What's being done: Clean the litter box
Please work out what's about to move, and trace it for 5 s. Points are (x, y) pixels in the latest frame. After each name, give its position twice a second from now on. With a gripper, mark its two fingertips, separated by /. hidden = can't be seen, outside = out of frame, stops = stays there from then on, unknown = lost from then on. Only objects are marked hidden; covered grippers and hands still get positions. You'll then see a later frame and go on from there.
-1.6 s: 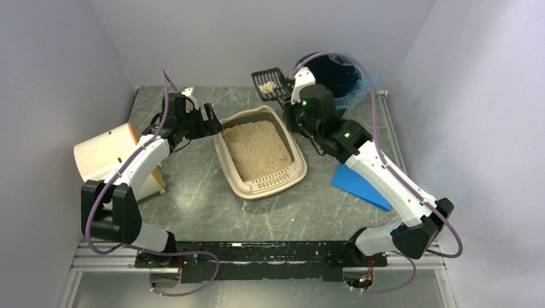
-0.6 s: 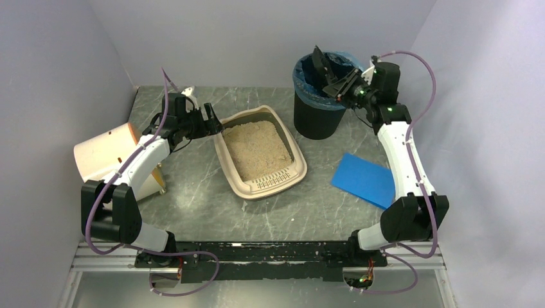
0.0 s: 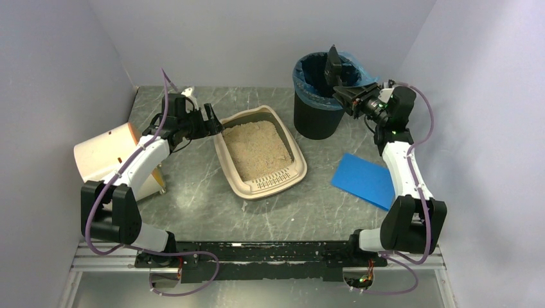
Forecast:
black slotted litter scoop: (334, 70) (337, 66) (340, 61) (315, 66) (274, 114) (266, 129) (263, 140) (263, 144) (261, 140) (254, 141) (251, 142)
robot's left gripper: (205, 131)/(223, 127) (205, 131)/(223, 127) (205, 131)/(223, 127) (207, 133)/(224, 129) (215, 137)/(226, 134) (220, 135)/(229, 134) (221, 135)/(232, 134) stops
robot's right gripper: (335, 89)/(334, 93) (336, 90)/(334, 94) (339, 84)/(340, 87) (318, 91)/(322, 93) (285, 135)/(289, 134) (281, 153)/(285, 151) (276, 149)/(280, 146) (279, 153)/(283, 151) (274, 147)/(278, 144) (268, 150)/(271, 146) (266, 150)/(268, 147)

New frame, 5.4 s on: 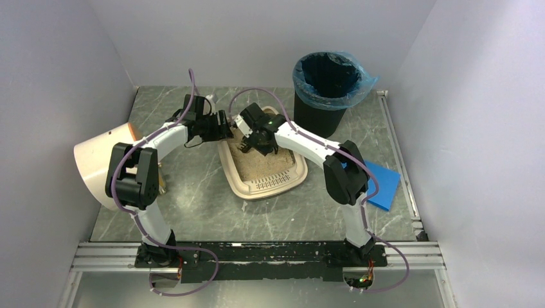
black slotted litter scoop: (249, 144) (247, 144) (245, 144) (244, 143) (244, 140) (244, 138) (245, 138) (247, 136) (251, 135) stops
beige litter clump: hidden hidden hidden hidden hidden (237, 129) (238, 129) (239, 128) (243, 127) (249, 124) (245, 126)
robot's left gripper: (221, 139)/(234, 136) (221, 139)/(234, 137) (222, 138)/(235, 135) (221, 139)/(234, 136) (222, 138)/(234, 136) (222, 138)/(234, 136) (222, 138)/(234, 136) (222, 137)/(237, 133) (223, 129)/(241, 123) (219, 121)/(238, 115) (207, 131)/(226, 126)
robot's right gripper: (262, 152)/(265, 148) (259, 157)/(262, 154) (256, 151)/(260, 149) (259, 156)/(263, 154) (257, 158)/(260, 156) (259, 157)/(263, 155) (262, 159)/(265, 157) (264, 158)/(267, 156) (269, 158)/(272, 155) stops

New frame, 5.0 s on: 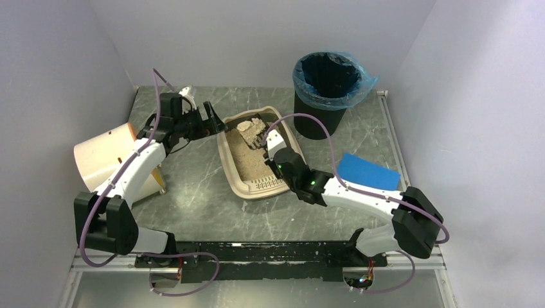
black slotted litter scoop: (254, 134) (264, 136) (263, 133) (264, 133) (257, 140) (258, 144) (259, 144) (262, 142) (261, 139) (261, 140) (265, 139)
beige litter clump: (244, 126) (254, 128) (253, 127) (255, 129) (250, 139) (250, 142) (252, 141) (258, 139) (260, 140) (259, 143) (262, 139)
robot's right gripper: (273, 158)/(277, 156) (280, 161)/(284, 159) (279, 159)/(283, 156) (280, 160)/(284, 157) (274, 166)/(278, 163) (271, 170)/(276, 168) (270, 169)/(275, 168) (273, 166)/(277, 165) (280, 164)/(284, 161) stops

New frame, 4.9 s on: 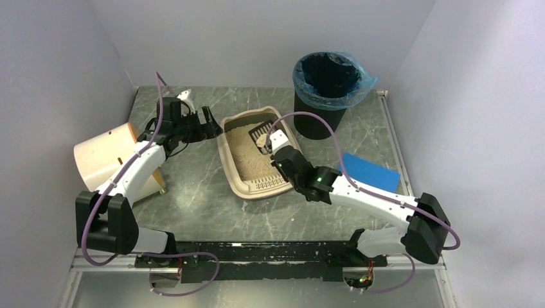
black slotted litter scoop: (265, 139) (266, 139) (264, 139) (262, 140) (260, 140) (258, 129) (261, 104) (278, 74) (313, 59) (325, 64) (334, 62)
beige litter clump: (262, 140) (262, 139) (260, 139) (258, 140) (257, 140) (254, 129) (256, 104) (272, 71) (307, 56) (328, 68) hidden
robot's right gripper: (284, 163)/(288, 160) (280, 164)/(284, 161) (283, 163)/(287, 160) (281, 163)/(285, 160) (278, 164)/(282, 161) (276, 151)/(281, 148) (277, 137)/(282, 134) (290, 100)/(295, 98) (317, 87)/(321, 87) (325, 90)/(328, 93) (334, 87)/(333, 90)

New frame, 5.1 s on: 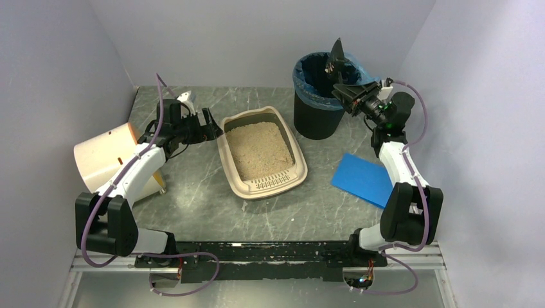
black slotted litter scoop: (336, 62) (337, 65) (336, 71) (335, 72) (327, 66) (328, 55) (314, 63) (299, 88) (288, 110) (273, 138) (262, 158)
robot's left gripper: (202, 135)/(222, 131) (202, 135)/(222, 131) (202, 134)/(222, 131) (202, 135)/(222, 131) (202, 134)/(222, 131) (204, 136)/(223, 133) (222, 144)/(239, 141) (229, 138)/(238, 139) (233, 136)/(240, 138) (224, 134)/(239, 135) (218, 125)/(231, 121)
robot's right gripper: (334, 86)/(333, 90) (337, 88)/(335, 91) (338, 94)/(335, 97) (335, 94)/(332, 97) (328, 88)/(325, 91) (326, 81)/(326, 84) (317, 94)/(319, 96) (308, 119)/(312, 120) (306, 136)/(310, 135) (290, 158)/(294, 156) (280, 171)/(284, 168)

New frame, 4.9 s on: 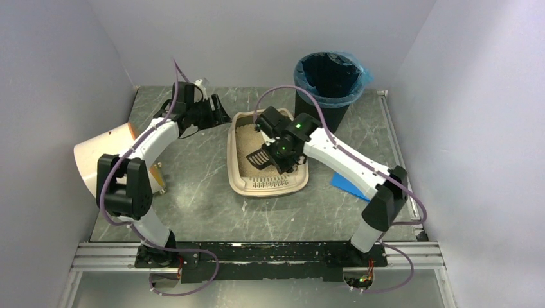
black slotted litter scoop: (263, 157) (258, 165) (255, 160) (252, 149) (249, 142) (248, 140) stops
robot's left gripper: (218, 124)/(231, 120) (222, 129)/(234, 125) (224, 131)/(236, 127) (226, 132)/(237, 128) (226, 132)/(237, 129) (227, 133)/(238, 129) stops
robot's right gripper: (281, 171)/(285, 168) (276, 175)/(279, 171) (266, 169)/(270, 166) (263, 158)/(267, 156) (265, 155)/(269, 152) (262, 155)/(266, 152) (263, 156)/(267, 154) (257, 156)/(261, 154) stops

